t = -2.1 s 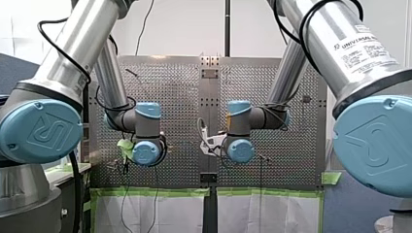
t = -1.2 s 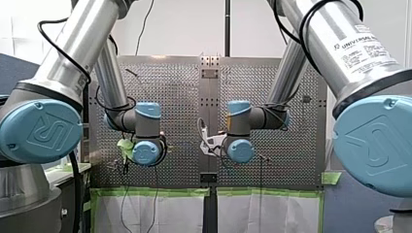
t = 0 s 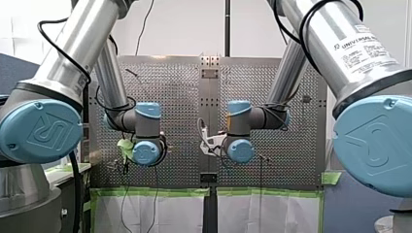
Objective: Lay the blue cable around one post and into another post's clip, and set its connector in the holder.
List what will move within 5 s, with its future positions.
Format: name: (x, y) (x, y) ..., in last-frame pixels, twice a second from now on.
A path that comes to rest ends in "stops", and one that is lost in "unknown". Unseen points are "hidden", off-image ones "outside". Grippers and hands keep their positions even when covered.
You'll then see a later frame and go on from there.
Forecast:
robot's left gripper: (162, 142) (162, 142) (162, 142) (162, 142) (162, 142) (162, 142) (162, 142) (162, 142) (162, 142) (161, 143) (159, 153)

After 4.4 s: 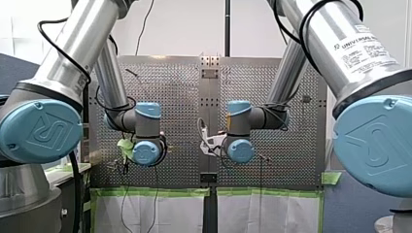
blue cable: (156, 177) (157, 179) (157, 180) (157, 182) (160, 178) (168, 169) (170, 156) (151, 145) (131, 134) (120, 125) (121, 118)
robot's left gripper: (162, 142) (159, 153) (159, 153) (159, 153) (162, 148) (168, 133) (169, 110) (156, 99) (139, 84) (121, 72) (125, 68)
robot's right gripper: (223, 138) (223, 138) (220, 138) (219, 138) (218, 130) (217, 106) (219, 74) (216, 57) (209, 58) (207, 44) (201, 27)

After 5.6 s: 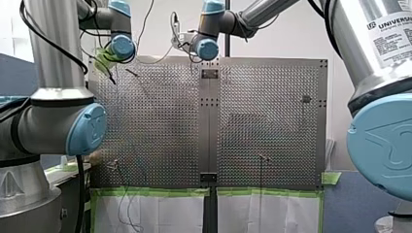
blue cable: (118, 111) (109, 107) (105, 105) (102, 106) (104, 109) (107, 113) (116, 115) (127, 118) (132, 119) (137, 120) (141, 121)
robot's left gripper: (121, 52) (113, 48) (108, 48) (102, 53) (109, 61) (111, 70) (116, 71) (119, 76) (121, 81) stops
robot's right gripper: (192, 37) (191, 36) (189, 38) (187, 44) (193, 41) (194, 49) (205, 61) (215, 68) (223, 77) (228, 88) (239, 98)

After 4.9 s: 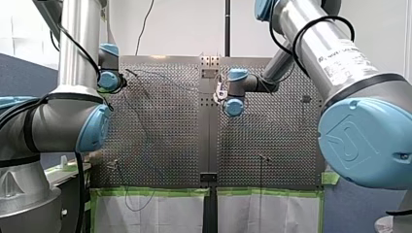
blue cable: (140, 121) (142, 121) (143, 116) (153, 113) (159, 113) (166, 113) (167, 116) (168, 119) stops
robot's right gripper: (237, 95) (246, 118) (258, 148) (278, 158) (297, 164) (311, 168) (320, 156) (316, 151) (304, 155) (294, 170) (292, 172)

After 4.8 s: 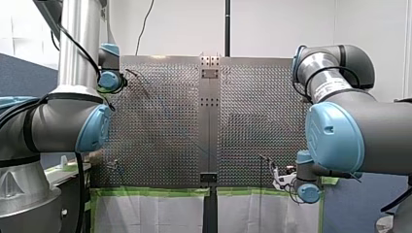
blue cable: (169, 121) (169, 123) (169, 125) (168, 127) (168, 129) stops
robot's right gripper: (291, 172) (293, 170) (296, 167) (291, 155) (283, 154) (280, 154) stops

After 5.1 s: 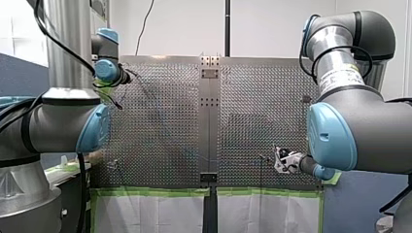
robot's left gripper: (126, 78) (132, 81) (137, 99) (141, 90) (132, 75) (126, 63) (125, 53) (132, 38) (134, 32) (140, 38) (133, 44)

